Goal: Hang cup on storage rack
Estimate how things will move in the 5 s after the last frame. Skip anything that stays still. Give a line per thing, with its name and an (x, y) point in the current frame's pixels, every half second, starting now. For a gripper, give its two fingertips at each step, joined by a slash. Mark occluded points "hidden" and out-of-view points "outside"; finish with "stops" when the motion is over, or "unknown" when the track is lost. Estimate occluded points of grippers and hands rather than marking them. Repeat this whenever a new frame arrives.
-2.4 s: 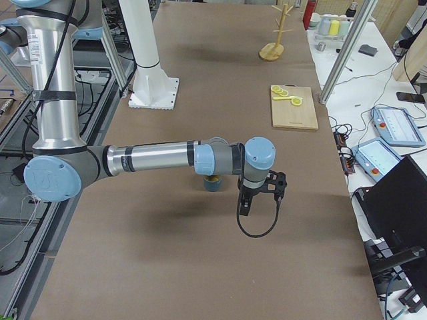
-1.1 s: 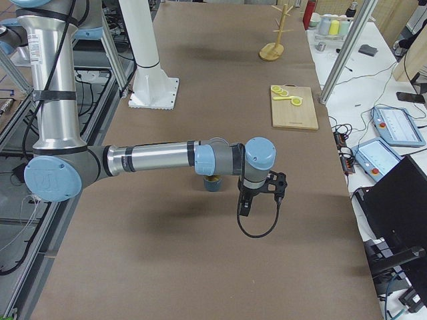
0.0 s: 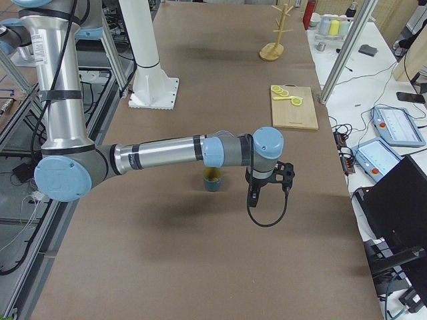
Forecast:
blue cup with yellow interior: (212, 179) (212, 179) (212, 179) (212, 179) (212, 179) (212, 179) (214, 174) (217, 169) (224, 158) (238, 134) (253, 110)
robot's right gripper: (255, 179)/(252, 201) (254, 162)/(249, 182) (233, 156)/(224, 173) (218, 163)/(207, 180) (215, 166)/(203, 180) (213, 171)/(201, 185) (211, 177)/(202, 188) (208, 180)/(207, 181) (220, 168)/(220, 169) (251, 146)/(251, 147) (259, 116)/(259, 117)

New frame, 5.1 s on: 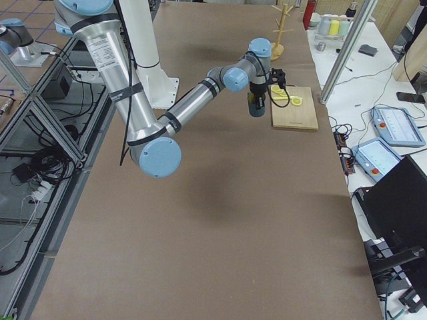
blue cup with yellow interior: (256, 105) (251, 99) (246, 94) (242, 89) (240, 90) stops
robot's left gripper: outside outside outside outside outside outside outside outside (244, 25)/(238, 27) (241, 52)/(233, 54) (236, 73)/(227, 76)
robot's right gripper: (258, 109)/(258, 110) (250, 93)/(251, 93) (248, 92)/(249, 93) (242, 93)/(242, 93) (239, 93)/(239, 94) (239, 85)/(239, 91) (242, 78)/(241, 90) (250, 84)/(249, 97) (257, 92)/(256, 106) (264, 103)/(261, 116) (274, 125)/(270, 140)

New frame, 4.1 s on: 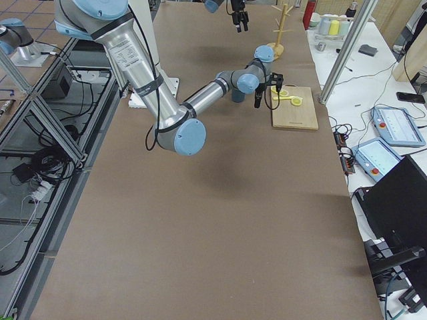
blue cup with yellow interior: (238, 91) (238, 91) (238, 91) (238, 91) (238, 91) (238, 92) (238, 92) (239, 92) (241, 92) (249, 85) (262, 70)
robot's left gripper: (245, 32)/(238, 33) (239, 58)/(231, 60) (235, 77)/(226, 80) (234, 82)/(225, 84) (235, 83)/(226, 85) (234, 85)/(228, 86) (236, 84)/(232, 85) (238, 84)/(233, 85) (237, 85)/(234, 86) (238, 83)/(236, 83) (247, 74)/(245, 74)
robot's right gripper: (258, 94)/(257, 108) (266, 106)/(263, 120) (276, 135)/(273, 150) (282, 174)/(282, 191) (278, 189)/(275, 210) (273, 193)/(270, 214) (269, 192)/(265, 213) (268, 191)/(264, 212) (268, 190)/(265, 211) (266, 191)/(262, 213) (248, 193)/(242, 215)

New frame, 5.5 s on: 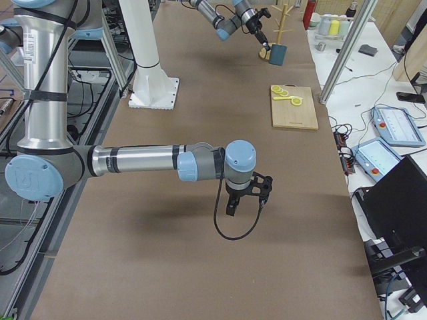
blue cup with yellow interior: (277, 55) (280, 41) (282, 27) (284, 22) (285, 20) stops
robot's left gripper: (270, 49)/(269, 48) (276, 34)/(276, 32) (272, 26)/(273, 23) (274, 17)/(274, 14) (276, 14)/(277, 11) (275, 17)/(276, 14) stops
robot's right gripper: (239, 188)/(232, 210) (239, 184)/(232, 205) (241, 182)/(234, 204) (241, 181)/(235, 202) (242, 178)/(235, 200) stops

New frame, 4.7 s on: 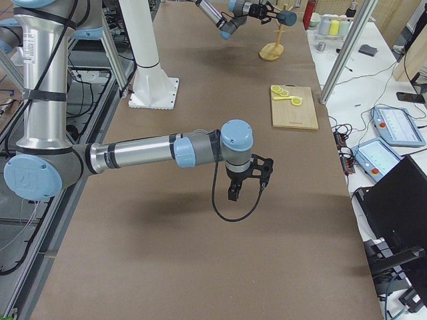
robot's left gripper: (276, 19)/(277, 16) (275, 19)/(276, 16) (275, 19)/(276, 16) (271, 23)/(274, 12) (267, 19)/(271, 4) (257, 7)/outside outside outside outside outside outside

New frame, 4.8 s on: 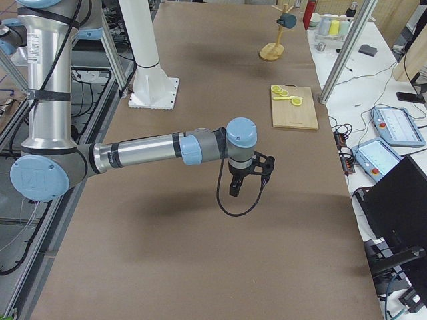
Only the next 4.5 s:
robot's right gripper: (243, 172)/(236, 193) (243, 172)/(236, 193) (243, 172)/(236, 193) (243, 172)/(236, 193) (243, 172)/(236, 193) (241, 173)/(235, 193) (240, 175)/(234, 196) (235, 182)/(228, 203) (231, 187)/(224, 208) (232, 187)/(226, 208)

